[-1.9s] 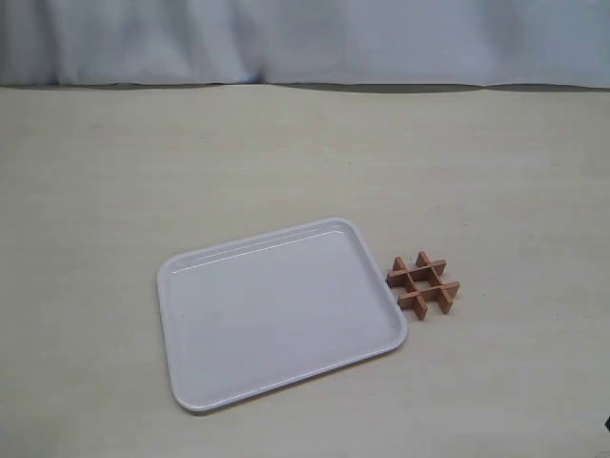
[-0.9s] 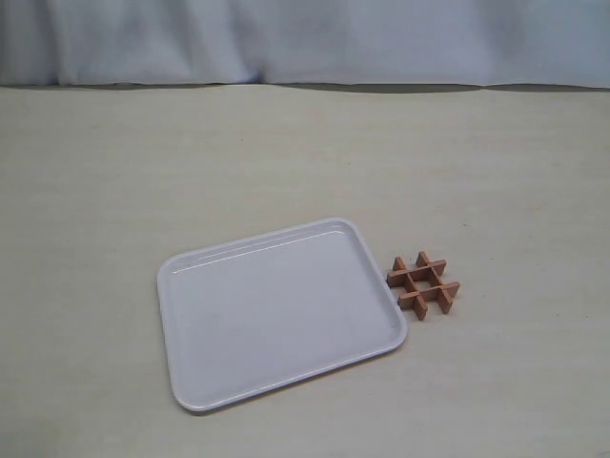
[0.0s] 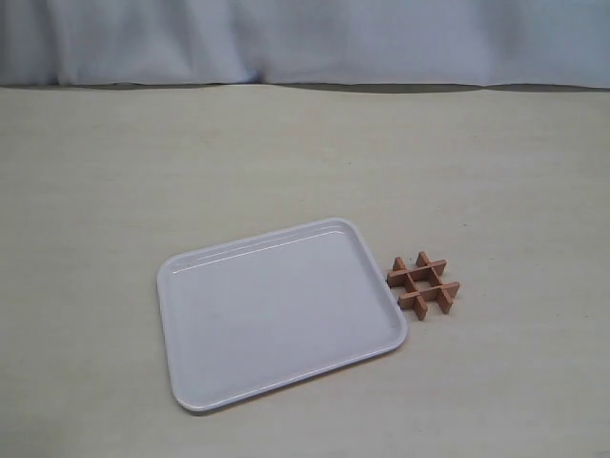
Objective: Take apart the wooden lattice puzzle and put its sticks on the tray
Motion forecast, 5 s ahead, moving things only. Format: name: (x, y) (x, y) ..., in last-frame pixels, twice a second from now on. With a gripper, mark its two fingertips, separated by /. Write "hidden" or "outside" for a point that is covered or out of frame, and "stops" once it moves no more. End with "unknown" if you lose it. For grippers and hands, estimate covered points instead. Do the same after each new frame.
notched wooden stick: (429, 295) (429, 295) (429, 295) (429, 295) (427, 293) (406, 277) (372, 253) (317, 247) (222, 293) (244, 315) (244, 322)
robot's right gripper: outside (584, 124)/(588, 121) (509, 262)/(509, 258) (481, 301)/(477, 281) (461, 295)/(457, 274) (461, 292)/(460, 287) (461, 261)/(460, 256) (353, 255)/(353, 249) (257, 310)/(257, 303) (278, 331)/(280, 312) (306, 293)/(306, 248)

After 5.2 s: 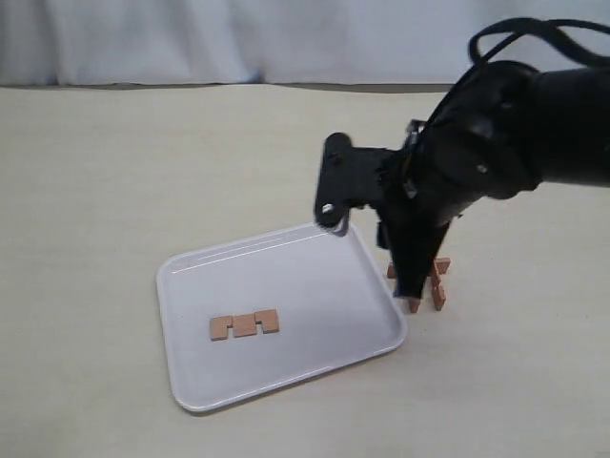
notched wooden stick: (418, 268) (418, 268) (418, 268) (418, 268) (411, 247) (404, 226) (331, 249) (214, 302) stops
robot's right gripper: (389, 249)/(393, 216) (466, 259)/(468, 229) (458, 279)/(456, 250) (454, 281)/(451, 252) (450, 268)/(450, 262) (457, 244)/(457, 238) (331, 254)/(331, 247) (258, 301)/(259, 276) (273, 232)/(291, 195) (381, 243)/(414, 231) (385, 267)/(419, 259)

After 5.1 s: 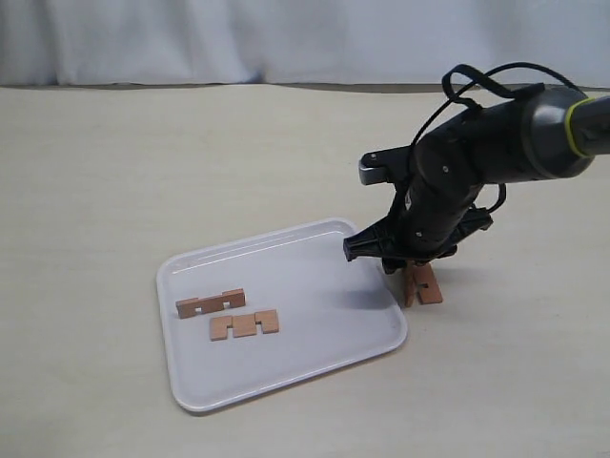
notched wooden stick: (407, 276) (405, 250) (381, 241) (326, 256) (272, 272) stops
notched wooden stick: (425, 277) (425, 277) (425, 277) (425, 277) (425, 277) (425, 277) (425, 277) (425, 274) (420, 263) (384, 272) (348, 280)
robot's right gripper: (385, 268)/(417, 261) (400, 258)/(405, 256) (338, 220)/(343, 218) (256, 250)/(261, 247) (244, 243)/(281, 217) (435, 254)/(477, 242) (407, 272)/(448, 264) (414, 277)/(437, 273) (410, 245)/(434, 240) (319, 264)/(340, 252) (309, 281)/(342, 262)

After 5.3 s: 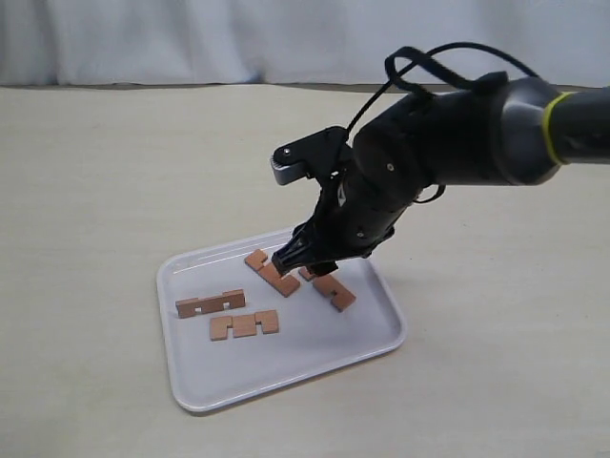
robot's right gripper: (308, 268)/(347, 246) (346, 244)/(359, 237) (455, 252)/(459, 250) outside outside outside outside outside outside outside outside

